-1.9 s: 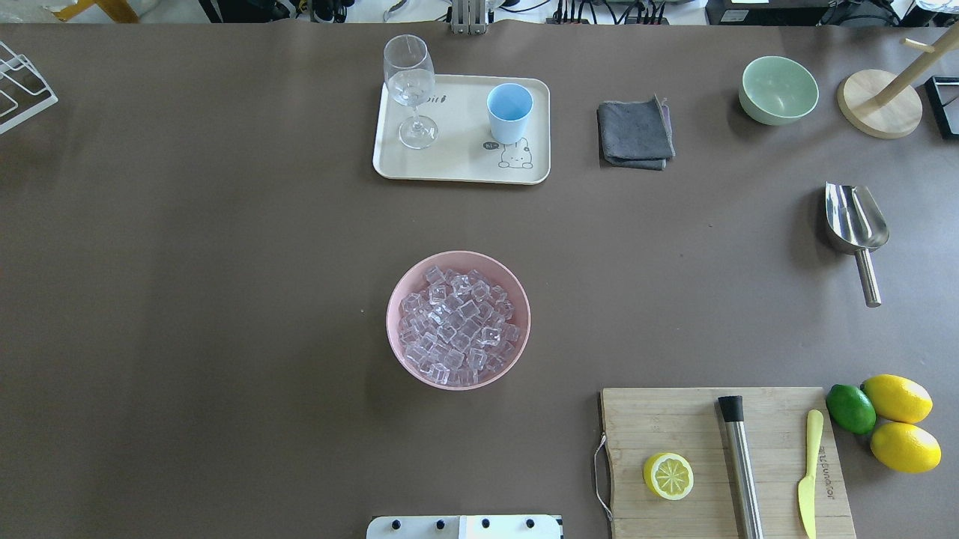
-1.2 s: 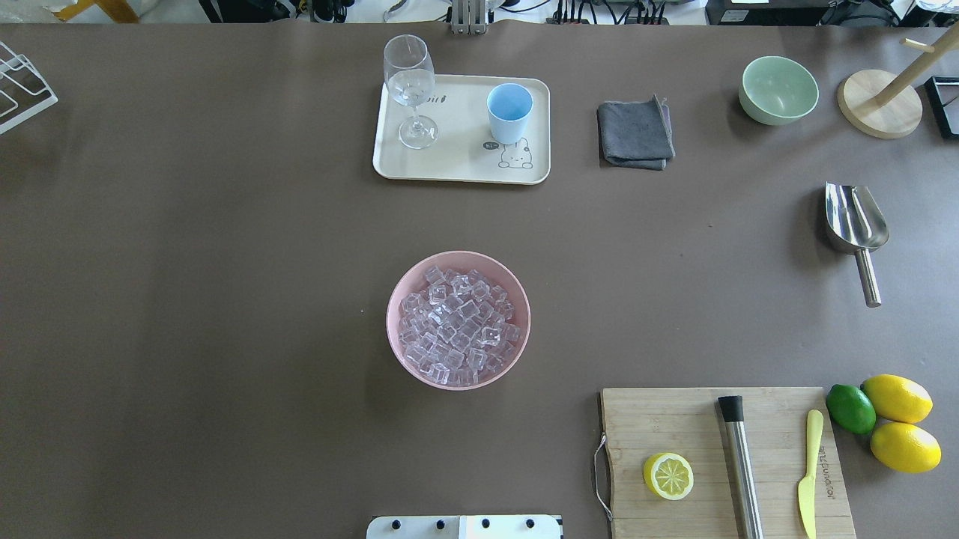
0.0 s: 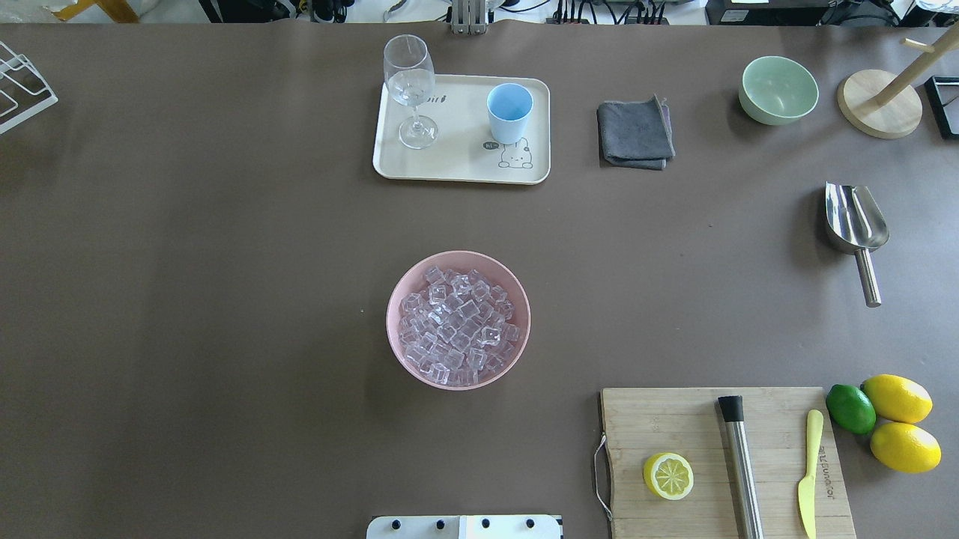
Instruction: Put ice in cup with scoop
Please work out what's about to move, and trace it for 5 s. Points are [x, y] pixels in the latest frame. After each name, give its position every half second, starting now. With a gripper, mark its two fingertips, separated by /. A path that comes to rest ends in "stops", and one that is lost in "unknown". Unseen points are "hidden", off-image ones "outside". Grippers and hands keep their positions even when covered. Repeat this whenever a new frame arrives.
robot's right gripper: outside [918, 252]/outside [900, 258]/[956, 262] [862, 267]/[917, 272] [831, 266]/[884, 270] [819, 269]/[873, 274] [825, 276]/[877, 282] [832, 280]/[876, 285] [842, 286]/[883, 290] [851, 287]/[876, 290] [855, 285]/[869, 287]

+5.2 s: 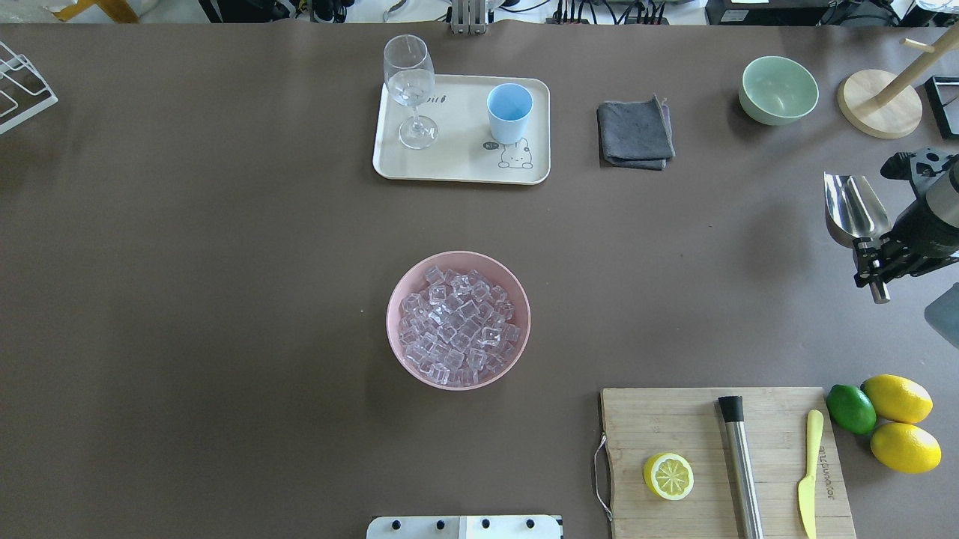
metal ice scoop: [859, 223] [845, 202] [818, 177] [804, 176] [759, 208] [730, 233] [709, 254] [683, 273] [617, 282] [590, 295] [574, 296]
robot's left gripper: outside [33, 190]/[76, 211] [93, 205]/[129, 231] [122, 207]/[151, 238] [145, 214]/[171, 247] [207, 228]/[226, 266] [250, 241]/[260, 286] [279, 245]/[283, 296] [294, 245]/[294, 299] [330, 270]/[330, 327] [336, 277]/[333, 333]
robot's right gripper: [855, 284]/[869, 285] [861, 272]/[874, 270] [840, 250]/[853, 246] [843, 243]/[853, 235] [838, 247]/[844, 234] [787, 276]/[788, 261] [798, 281]/[796, 264] [752, 266]/[750, 249] [697, 256]/[694, 240] [675, 280]/[672, 264] [652, 289]/[649, 274]

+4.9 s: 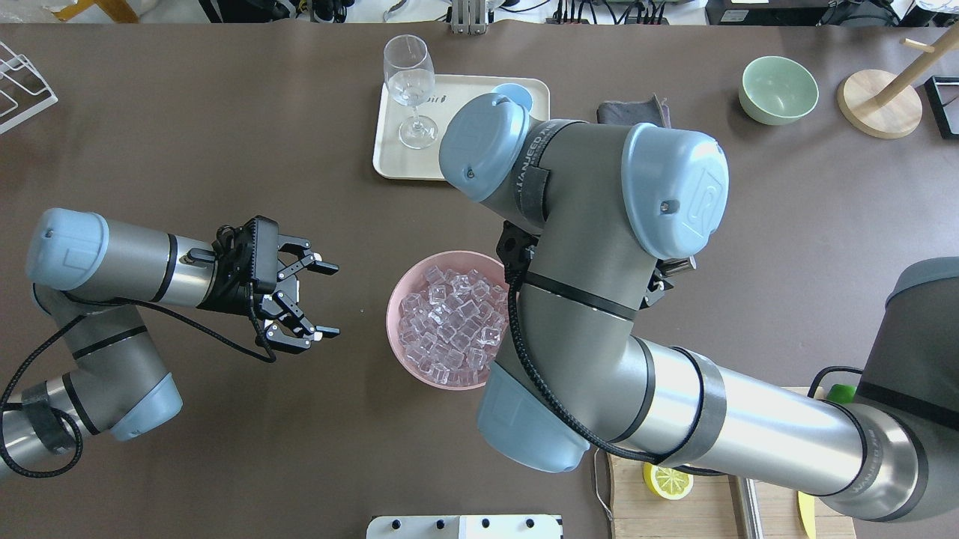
metal ice scoop: [577, 295] [563, 303] [546, 313] [534, 320] [523, 322] [512, 321] [503, 320] [497, 319] [491, 316] [484, 311] [477, 306]
pink bowl of ice cubes: [458, 320] [458, 320] [458, 320] [458, 320] [459, 320] [459, 318] [457, 317] [458, 315] [458, 311] [456, 305] [454, 299]
robot's left gripper: [334, 277]/[333, 333] [353, 273]/[348, 328] [365, 280]/[361, 334] [370, 280]/[367, 334] [377, 275]/[375, 328] [395, 286]/[393, 338] [405, 293]/[402, 345] stops
robot's right gripper: [657, 288]/[654, 272] [636, 296]/[634, 281] [625, 303]/[623, 287] [606, 311]/[604, 296] [590, 321]/[588, 306] [581, 323]/[581, 308] [572, 326]/[572, 311] [576, 332]/[577, 317] [571, 332]/[573, 318] [563, 330]/[566, 316] [551, 327]/[554, 313]

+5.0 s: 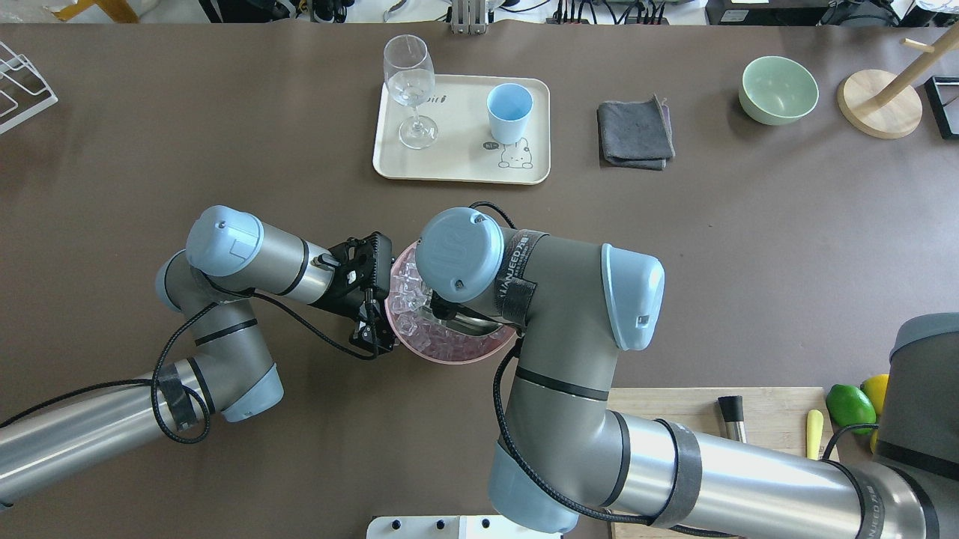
metal ice scoop: [477, 305] [473, 300] [470, 294] [473, 293] [483, 294] [497, 285] [515, 266] [581, 214] [586, 169] hidden hidden
robot's left gripper: [409, 289]/[406, 340] [408, 290]/[406, 340] [408, 292]/[405, 342] [406, 289]/[403, 340] [403, 287]/[401, 337] [388, 276]/[385, 327] [353, 258]/[352, 310] [317, 245]/[320, 297] [269, 230]/[278, 281] [211, 198]/[232, 245] [143, 165]/[174, 210]
robot's right gripper: [550, 327]/[553, 312] [547, 325]/[550, 311] [544, 325]/[548, 310] [544, 324]/[548, 310] [565, 330]/[570, 316] [568, 331]/[575, 316] [571, 327]/[579, 313] [628, 293]/[638, 281] [636, 251]/[647, 242] [620, 197]/[632, 190] [609, 180]/[621, 172]

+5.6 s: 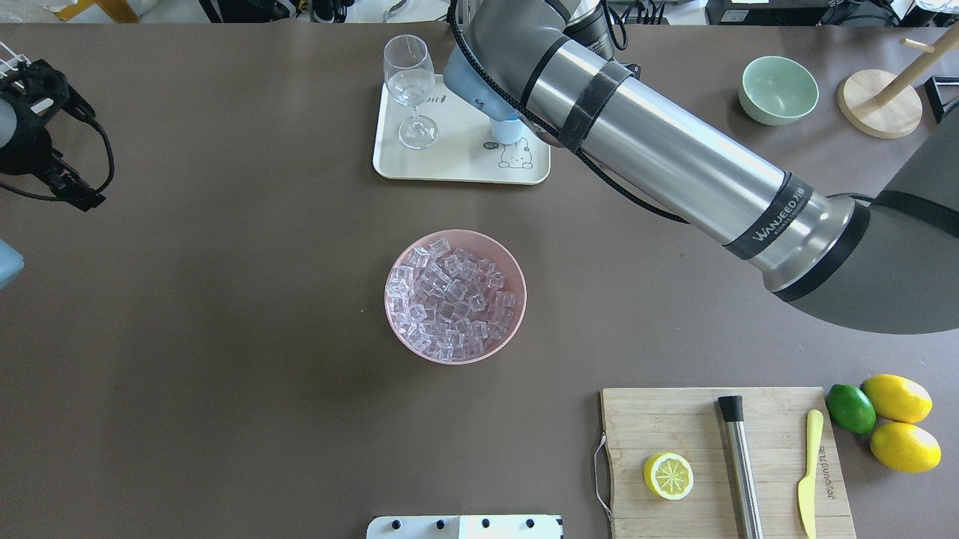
metal ice scoop: hidden hidden hidden hidden hidden hidden hidden [811, 208] [796, 220] [782, 232] [771, 255]
robot's left gripper: [64, 166]/[101, 205] outside/[10, 215] outside outside outside outside outside stops
robot's right gripper: [606, 167]/[618, 159] [605, 153]/[617, 145] [608, 146]/[619, 137] [606, 143]/[617, 134] [640, 130]/[651, 121] [733, 165]/[745, 155] [820, 236]/[835, 228] [822, 271]/[839, 269] [796, 282]/[811, 283] [774, 306]/[789, 306] [772, 321]/[787, 321]

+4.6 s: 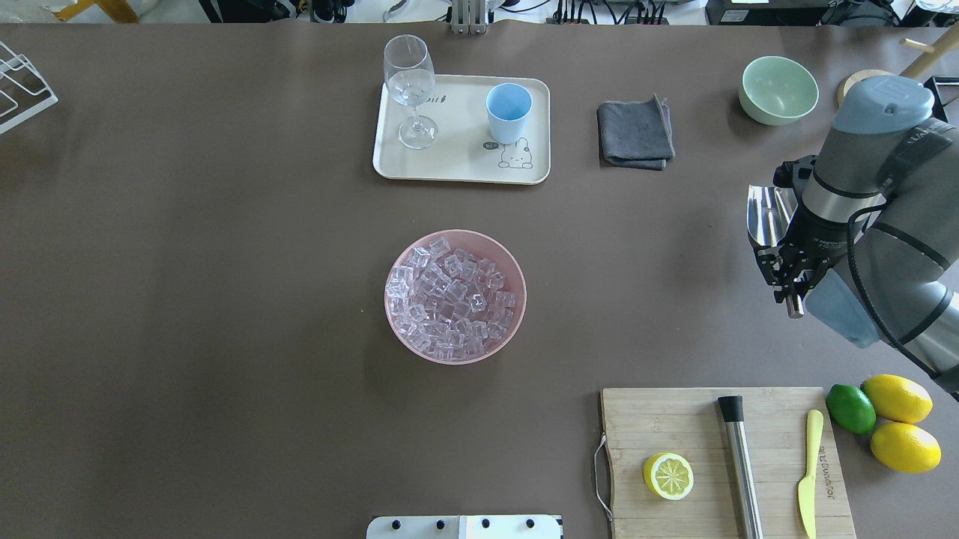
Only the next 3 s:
metal ice scoop: [778, 235] [769, 260] stops
robot's right gripper: [773, 312]/[788, 312] [770, 321]/[786, 321] [746, 309]/[802, 309] [803, 245]/[868, 248] [958, 215]/outside outside outside

